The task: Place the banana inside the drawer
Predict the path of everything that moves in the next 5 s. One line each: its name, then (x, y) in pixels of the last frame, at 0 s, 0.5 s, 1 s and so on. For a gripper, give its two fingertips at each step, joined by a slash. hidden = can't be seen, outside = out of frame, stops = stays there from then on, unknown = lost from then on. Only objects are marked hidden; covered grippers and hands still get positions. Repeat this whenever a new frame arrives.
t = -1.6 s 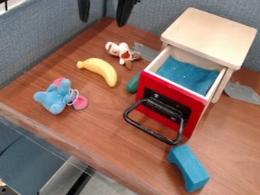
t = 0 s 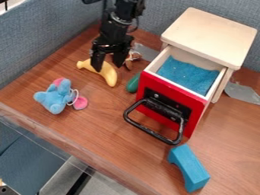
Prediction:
yellow toy banana: (100, 70) (97, 72) (96, 74) (106, 56) (120, 26) (149, 34) (173, 49) (184, 57) (184, 64) (183, 75) (182, 75)
black robot gripper: (98, 72)/(118, 67) (89, 74)/(107, 68) (90, 78)/(106, 71) (102, 62)/(117, 54) (115, 33)/(131, 25) (143, 40)/(161, 35) (166, 55)/(186, 51) (177, 62)/(197, 59) (177, 64)/(198, 61) (173, 59)/(199, 57) (167, 35)/(199, 38)

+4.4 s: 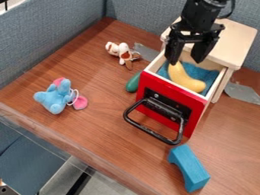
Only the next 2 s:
black robot gripper: (173, 65)/(197, 63) (170, 39)/(201, 39) (155, 22)/(192, 35) (127, 38)/(162, 51) (113, 42)/(148, 49)

